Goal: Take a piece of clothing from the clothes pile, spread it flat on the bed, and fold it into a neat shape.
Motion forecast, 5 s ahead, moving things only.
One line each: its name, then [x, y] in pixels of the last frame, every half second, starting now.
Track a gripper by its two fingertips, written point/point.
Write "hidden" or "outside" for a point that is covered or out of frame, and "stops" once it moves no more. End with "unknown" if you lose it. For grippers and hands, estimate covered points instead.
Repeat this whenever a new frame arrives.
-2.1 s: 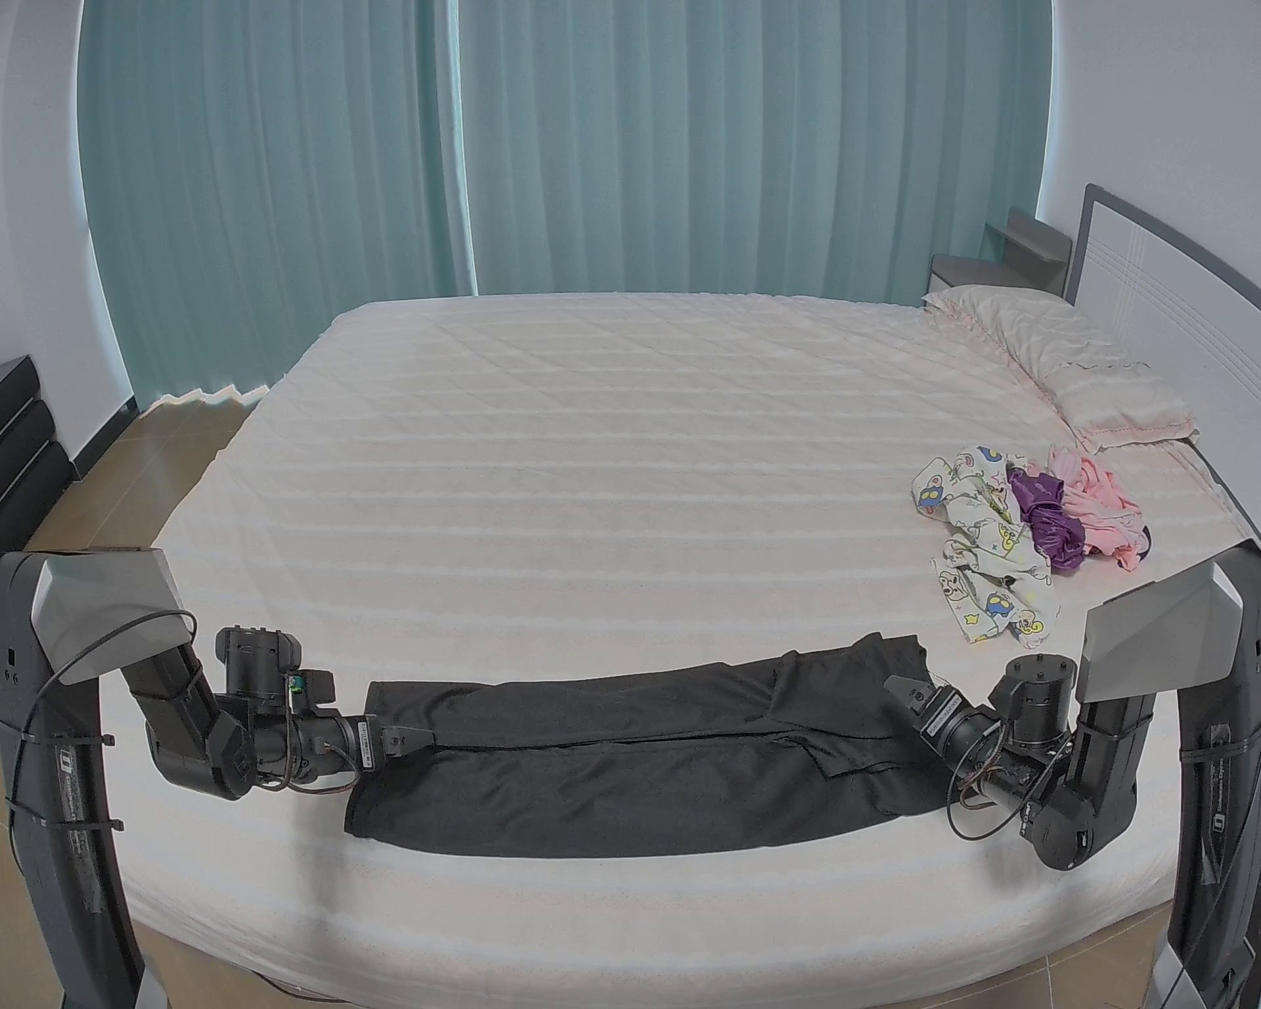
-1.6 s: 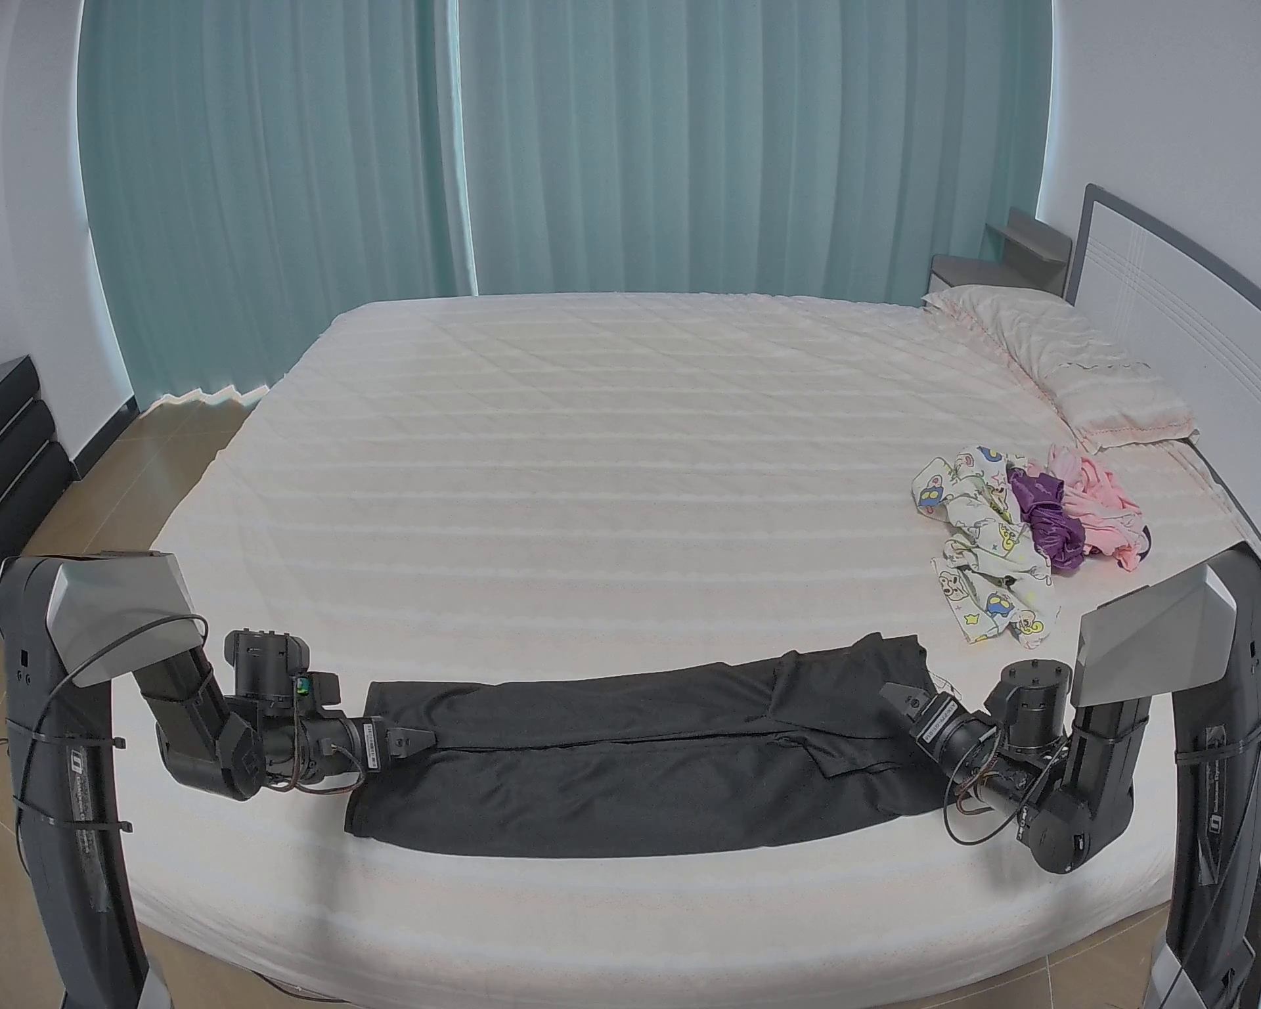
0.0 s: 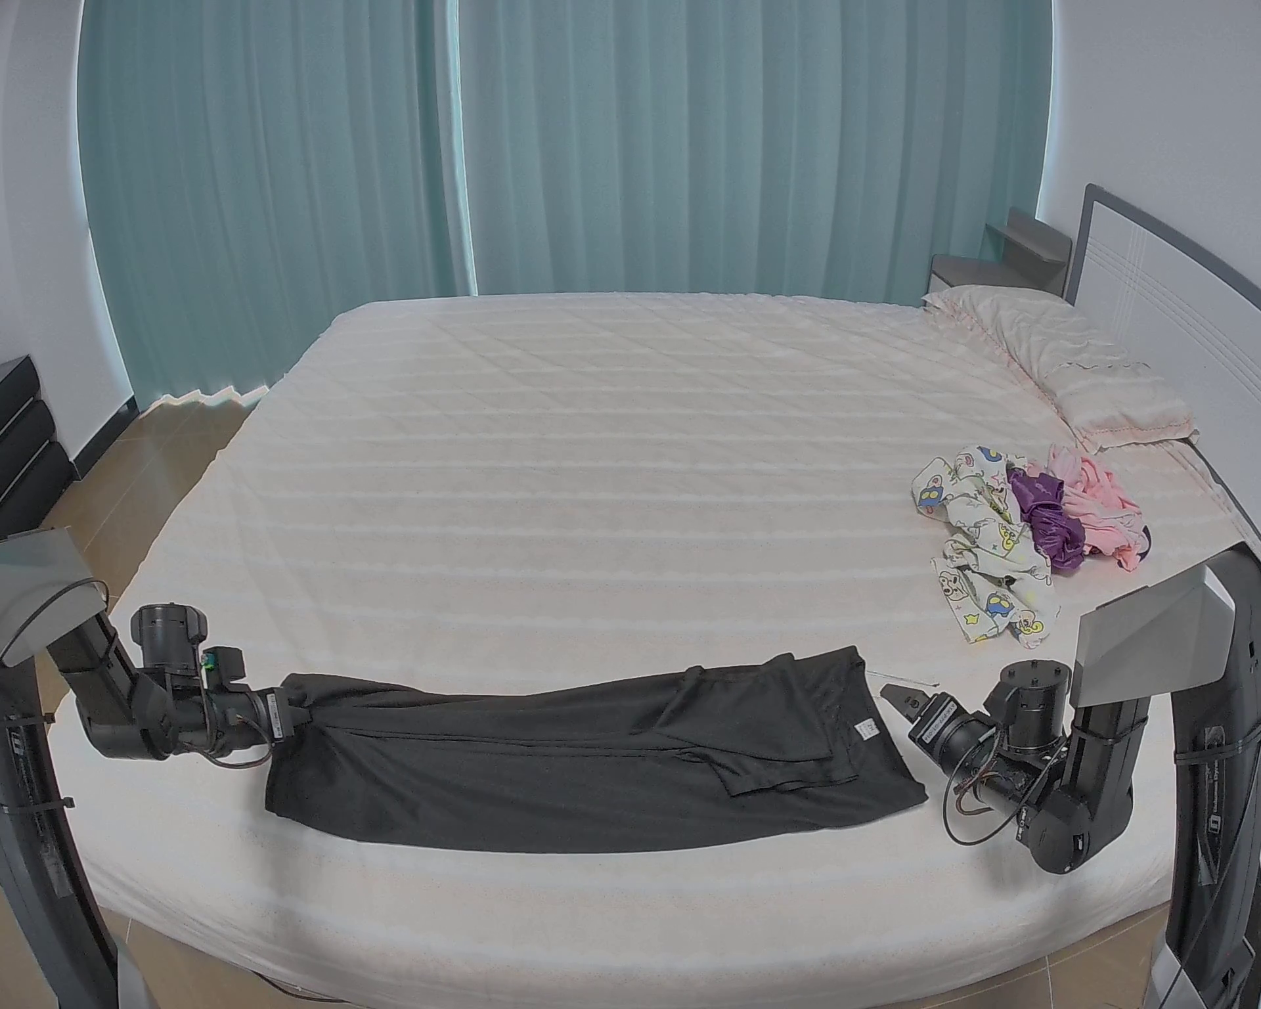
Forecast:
black trousers: [599, 759] [495, 763] [487, 765] [529, 766] [538, 767] [500, 768] [473, 775] [475, 780] [478, 776] [480, 763] [479, 748]
robot's left gripper: [301, 717]/[307, 716] [189, 688]/[194, 686] [219, 672]/[225, 670] [357, 672]/[365, 669] [438, 677]/[447, 674] [468, 684]/[478, 681] [509, 693]/[519, 691] [519, 718]/[589, 700] [513, 693]/[604, 650] [445, 735]/[516, 674] [419, 751]/[475, 681]

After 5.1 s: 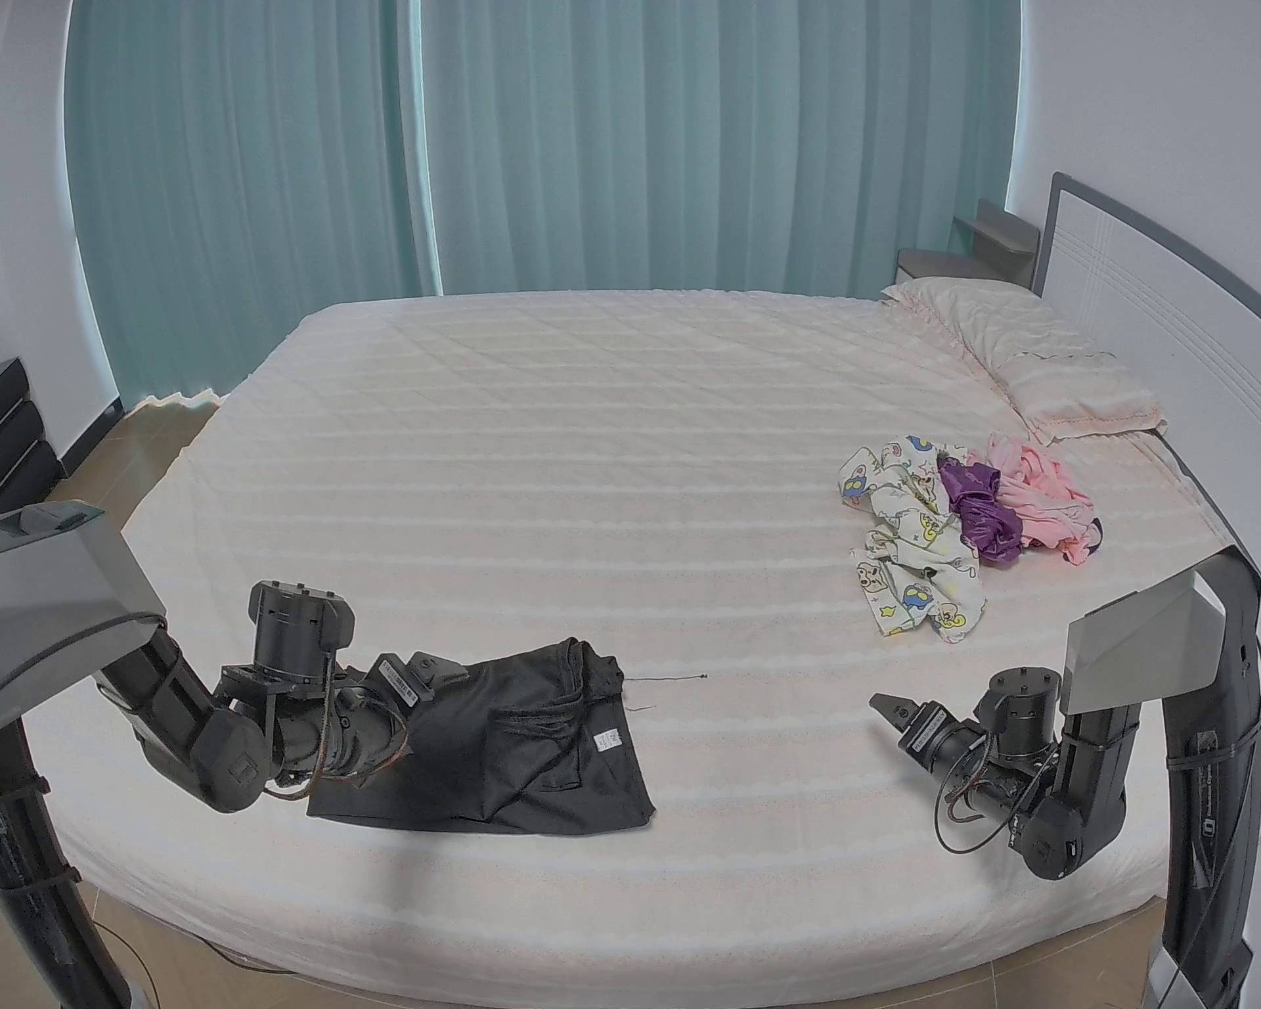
black trousers: [479, 745] [530, 750] [581, 755] [581, 760] [581, 777] [604, 791] [652, 797] [674, 800] stops
robot's left gripper: [409, 747]/[463, 675] [366, 725]/[409, 649] [363, 717]/[404, 639] [367, 717]/[402, 637] [366, 717]/[401, 638] [363, 724]/[398, 644] stops
robot's right gripper: [877, 698]/[926, 744] [875, 700]/[923, 745] [875, 700]/[924, 745] [872, 702]/[922, 746] [872, 702]/[921, 746] [868, 699]/[919, 744] [770, 741]/[849, 750] [677, 749]/[772, 731] [751, 777]/[756, 776] [826, 825]/[831, 824] [813, 826]/[890, 813]

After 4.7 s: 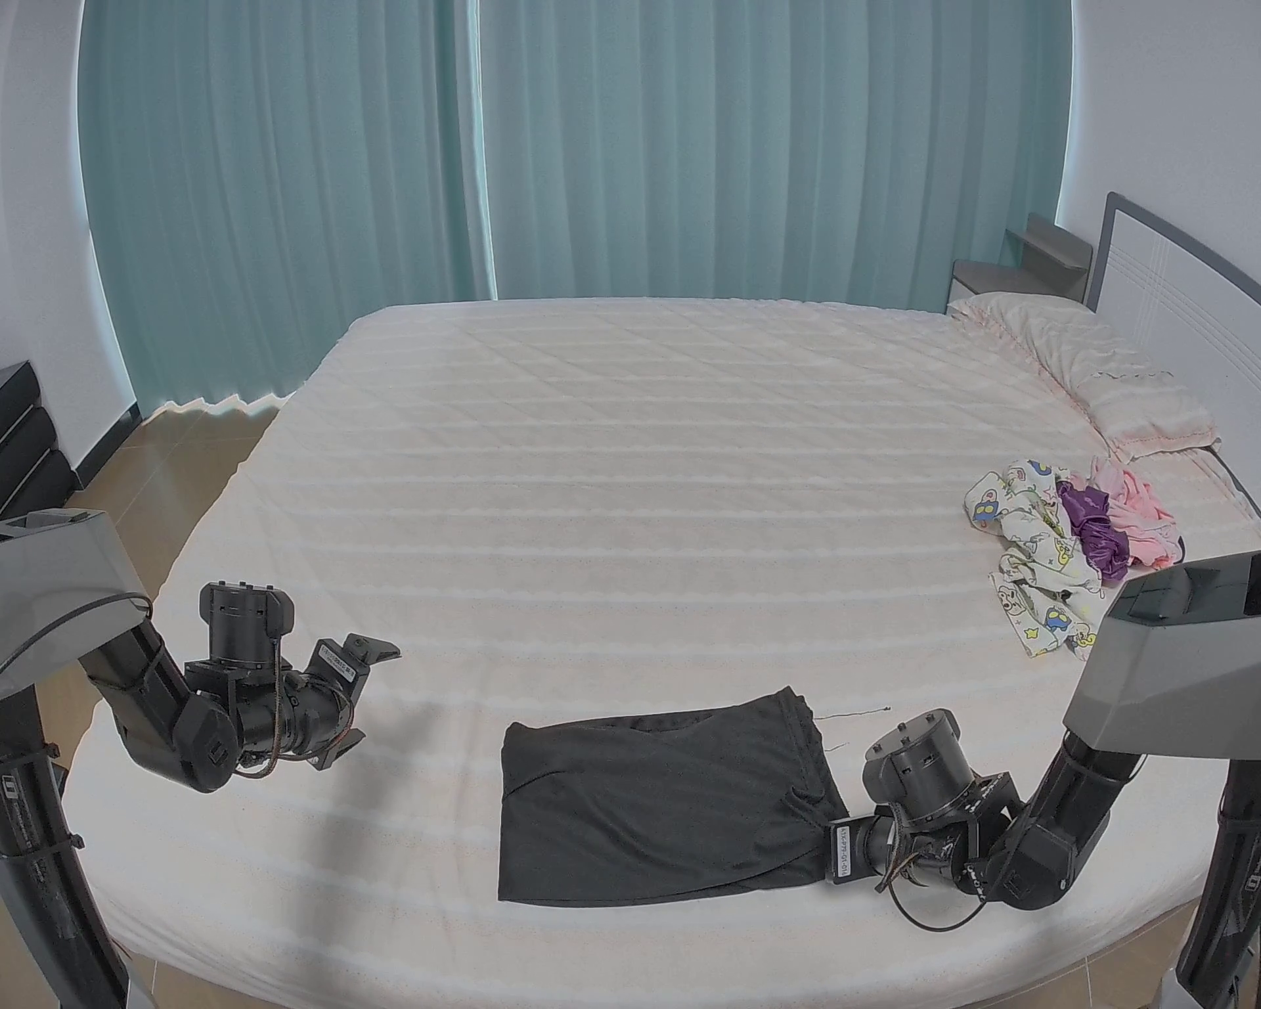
robot's right gripper: [841, 829]/[846, 828] [824, 799]/[911, 791] [812, 745]/[897, 747] [777, 812]/[866, 794] [831, 819]/[918, 804] [842, 785]/[925, 781] [828, 718]/[905, 723] [754, 685]/[826, 703] [727, 679]/[798, 701] [770, 689]/[774, 690] [797, 677]/[801, 679]

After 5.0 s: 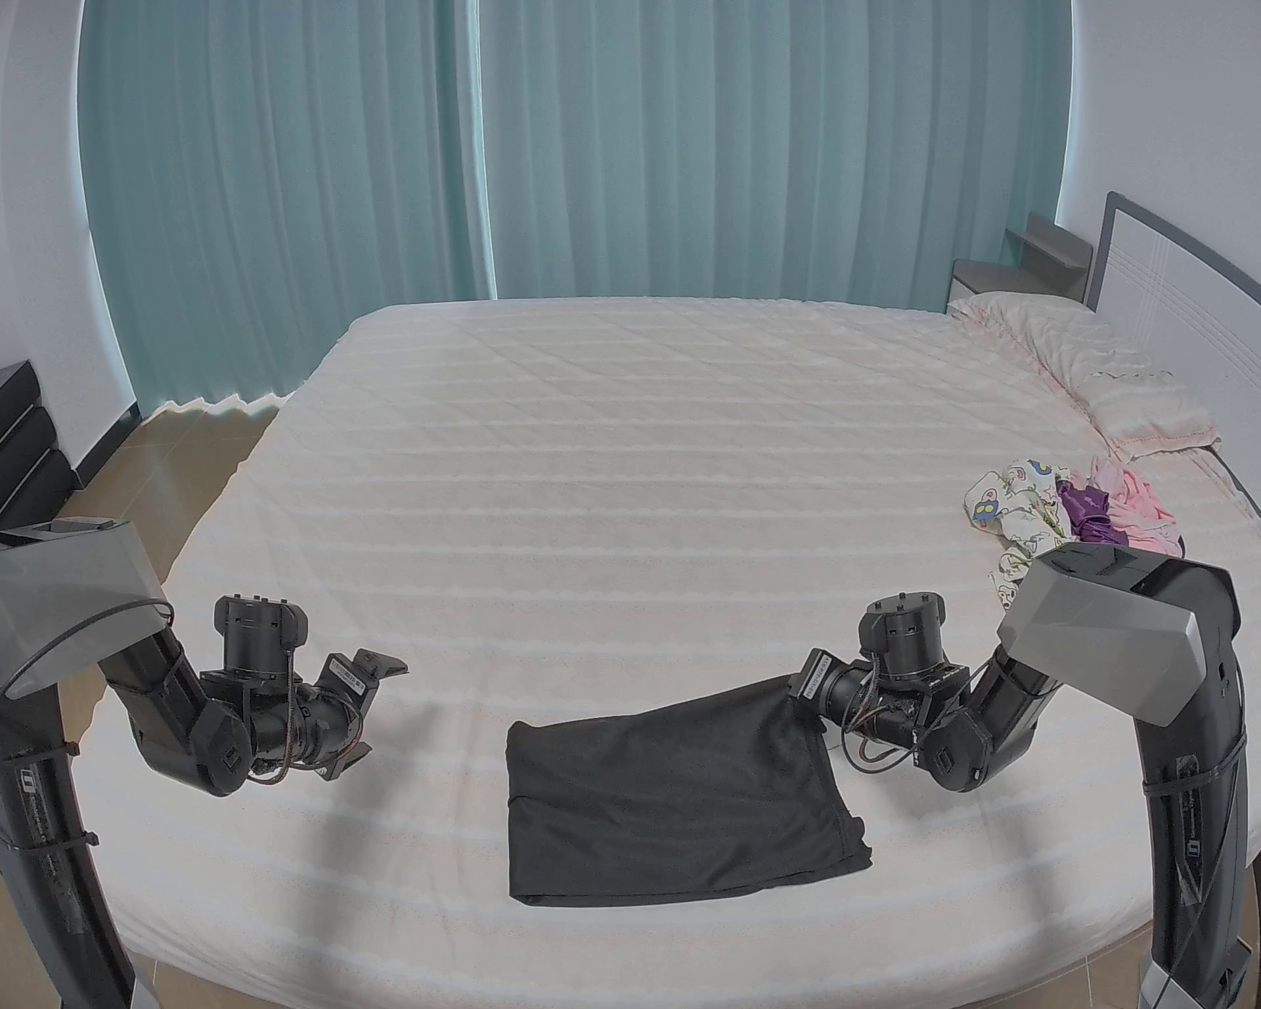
robot's left gripper: [368, 745]/[404, 669] [369, 746]/[405, 670] [369, 746]/[406, 671] [369, 748]/[406, 674] [369, 744]/[406, 670] [370, 745]/[407, 671] [370, 746]/[407, 672] [370, 746]/[407, 672] [411, 746]/[460, 684] [471, 797]/[545, 776] [499, 796]/[576, 782]
robot's right gripper: [797, 677]/[801, 679] [803, 679]/[807, 681] [811, 678]/[814, 680] [793, 655]/[853, 694] [803, 740]/[868, 769] [791, 810]/[859, 817] [837, 839]/[842, 839] [827, 847]/[863, 846] [823, 794]/[890, 799] [787, 756]/[853, 765] [748, 763]/[814, 768]

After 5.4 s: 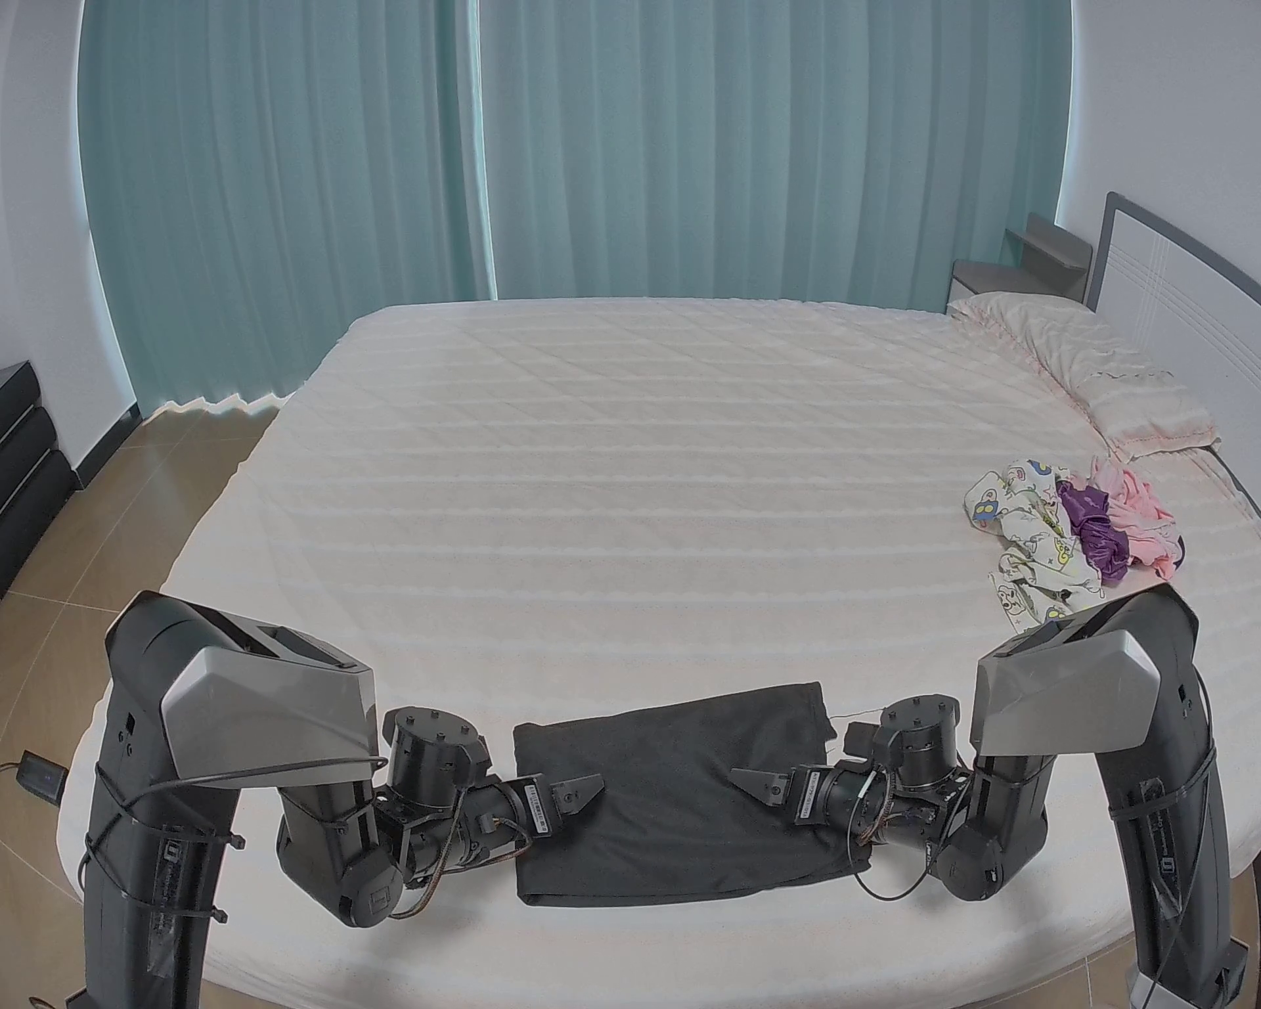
robot's left gripper: [518, 793]/[597, 779] [537, 795]/[616, 784] [576, 789]/[583, 788] [577, 784]/[584, 782] [566, 774]/[573, 772] [518, 793]/[591, 768] [524, 809]/[604, 791] [555, 804]/[585, 798] [566, 796]/[572, 794] [572, 782]/[578, 780] [584, 777]/[591, 776]
robot's right gripper: [736, 771]/[802, 775] [726, 772]/[792, 775] [756, 771]/[764, 772] [765, 764]/[772, 765] [764, 764]/[772, 765] [761, 769]/[769, 770] [763, 771]/[770, 772] [762, 774]/[769, 776] [764, 772]/[771, 774] [773, 763]/[780, 765] [790, 756]/[797, 758]

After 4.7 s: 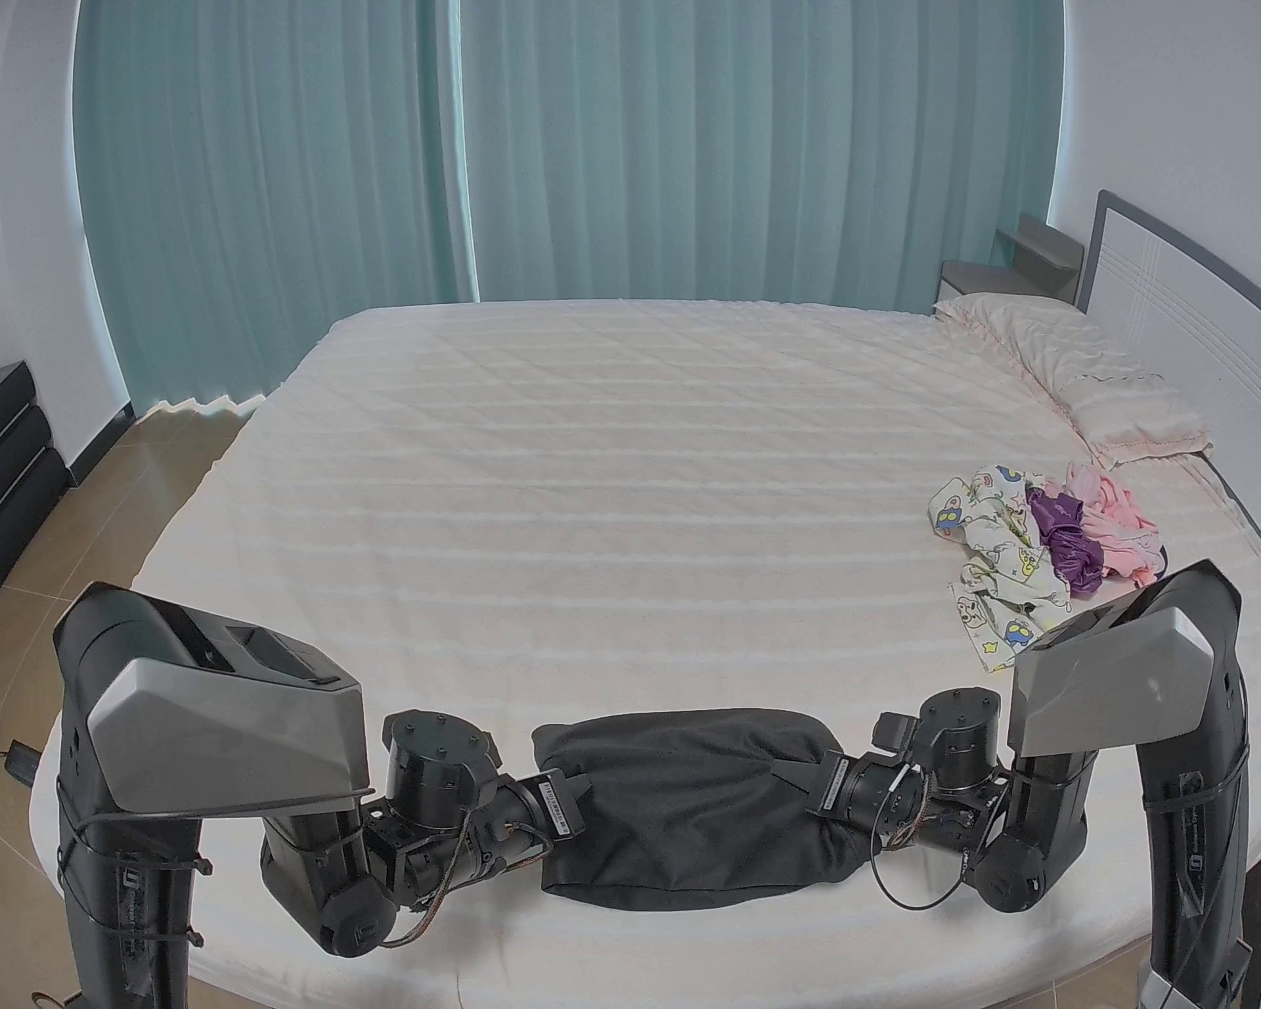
black trousers: [703, 808] [717, 812] [729, 819] [731, 832] [733, 840] [733, 842] [733, 842] [731, 838] [731, 830] stops
robot's left gripper: [577, 780]/[583, 779] [591, 779]/[597, 777] [605, 789]/[612, 787] [598, 804]/[610, 800] [534, 825]/[615, 803] [540, 805]/[619, 778] [577, 805]/[627, 790] [587, 775]/[594, 772] [583, 780]/[590, 778] [564, 768]/[595, 755] [517, 787]/[591, 756]
robot's right gripper: [779, 761]/[786, 763] [798, 755]/[805, 758] [811, 760]/[818, 762] [812, 765]/[819, 767] [809, 777]/[871, 786] [845, 731]/[895, 756] [850, 717]/[897, 746] [827, 744]/[877, 770] [840, 738]/[843, 740] [842, 731]/[855, 738] [852, 709]/[899, 739]

